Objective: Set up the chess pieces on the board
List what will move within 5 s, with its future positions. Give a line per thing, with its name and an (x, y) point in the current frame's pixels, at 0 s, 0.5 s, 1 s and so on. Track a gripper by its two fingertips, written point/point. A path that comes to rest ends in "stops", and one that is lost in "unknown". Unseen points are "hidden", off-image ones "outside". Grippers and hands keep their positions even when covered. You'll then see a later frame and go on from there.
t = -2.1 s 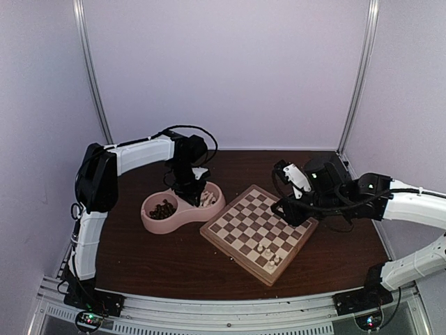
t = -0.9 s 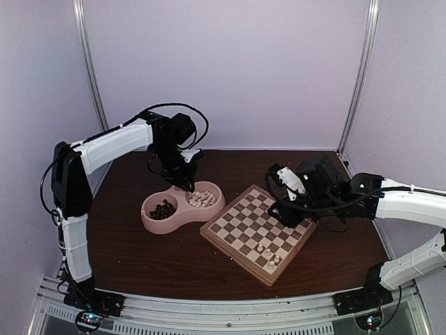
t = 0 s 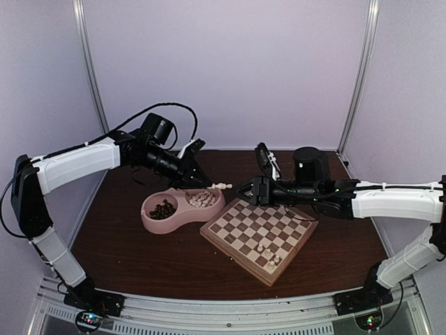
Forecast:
white chess pawn: (226, 186) (226, 187) (226, 186) (232, 187) (241, 194) (249, 204) hidden hidden hidden hidden (252, 243)
white chess bishop: (217, 186) (219, 187) (219, 187) (218, 189) (213, 192) (203, 197) (202, 202) (203, 203) (204, 205) (205, 205) (211, 209)
robot's left gripper: (209, 186)/(211, 185) (213, 187)/(214, 186) (215, 187)/(216, 185) (215, 187)/(216, 186) (208, 192)/(210, 190) (197, 196)/(199, 196) (198, 201)/(201, 201) (199, 202)/(202, 201) (201, 202)/(204, 202) (201, 204)/(203, 204) (203, 206)/(205, 206)
robot's right gripper: (231, 191)/(238, 193) (233, 185)/(241, 189) (231, 184)/(235, 187) (235, 187)/(236, 188) (242, 191)/(243, 192) (251, 213)/(253, 212) (250, 238)/(252, 236) (253, 241)/(254, 239) (252, 241)/(254, 239) (250, 246)/(256, 237) (248, 217)/(261, 205)

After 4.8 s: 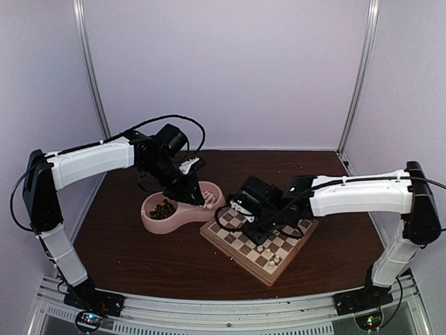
white chess bishop: (205, 205) (224, 216) (225, 231) (225, 235) (225, 237) (224, 235) (233, 234) hidden hidden hidden hidden
robot's left gripper: (201, 204)/(204, 204) (218, 214)/(221, 215) (222, 229)/(225, 230) (221, 232)/(225, 234) (217, 230)/(229, 238) (215, 216)/(229, 226) (216, 217)/(237, 233) (218, 222)/(235, 234) (221, 231)/(229, 236) (226, 238)/(230, 240) (237, 247)/(240, 249)
robot's right gripper: (247, 235)/(257, 222) (258, 212)/(273, 200) (271, 209)/(287, 199) (274, 210)/(290, 201) (274, 210)/(290, 201) (277, 207)/(296, 197) (302, 212)/(328, 202) (306, 218)/(331, 209) (310, 215)/(335, 207) (307, 219)/(332, 210) (307, 219)/(332, 210)

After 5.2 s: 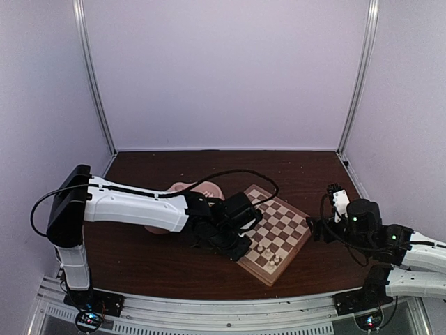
robot's left gripper: (241, 248)/(244, 250) (251, 249)/(254, 251) (253, 251)/(256, 253) (256, 250)/(259, 252) (254, 251)/(257, 253) (253, 251)/(256, 253) (250, 249)/(258, 255) (238, 230)/(246, 236) (197, 191)/(205, 194) (197, 203)/(203, 205) (196, 200)/(202, 202)

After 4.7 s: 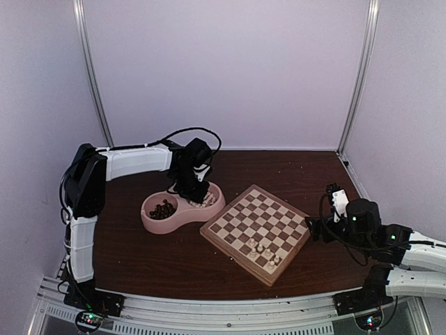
tall white chess piece: (202, 200) hidden (200, 202) (197, 196) (205, 198) (221, 213) (229, 224) (230, 227) (230, 230) (228, 230) (222, 227)
robot's left gripper: (196, 200)/(202, 202) (196, 201)/(202, 204) (197, 202)/(200, 203) (194, 190)/(196, 191) (203, 192)/(206, 193) (216, 207)/(219, 208) (231, 232)/(234, 233) (223, 230)/(234, 236) (224, 224)/(236, 227) (227, 227)/(238, 229) (222, 224)/(226, 225)

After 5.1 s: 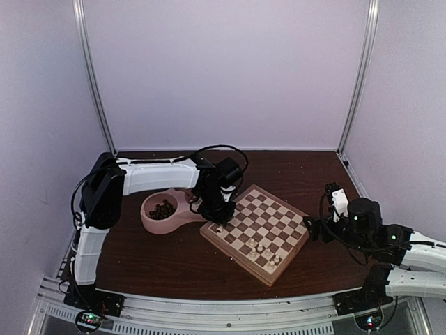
tall white chess piece: (221, 227) (226, 219) (237, 211) (245, 202) (247, 194) (247, 193) (249, 197) (248, 199) (245, 202) (239, 216) (235, 231)
robot's left gripper: (221, 224)/(226, 225) (221, 217)/(223, 218) (237, 206)/(239, 208) (247, 200)/(248, 201) (248, 189)/(249, 190) (248, 189)/(249, 190) (244, 198)/(248, 200) (247, 199)/(250, 201) (247, 199)/(248, 200) (241, 212)/(243, 213) (236, 226)/(238, 228)
robot's right gripper: (304, 219)/(329, 209) (304, 219)/(328, 210) (294, 224)/(312, 214) (248, 213)/(259, 201) (238, 210)/(247, 201) (240, 202)/(242, 200) (244, 209)/(247, 206) (242, 212)/(244, 209) (239, 214)/(241, 211) (259, 217)/(269, 204) (306, 222)/(322, 213)

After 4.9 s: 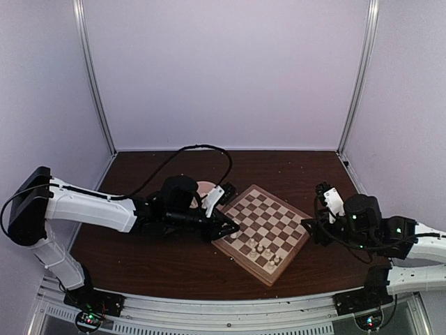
tall white chess piece: (235, 230) (238, 237) stops
robot's left gripper: (236, 226)/(238, 228) (241, 234)/(243, 237) (242, 240)/(244, 243) (240, 237)/(242, 240) (238, 233)/(243, 242) (227, 216)/(236, 227) (197, 197)/(220, 209) (187, 192)/(197, 195) (195, 192)/(201, 195) (195, 190)/(199, 193) (194, 195)/(198, 199)

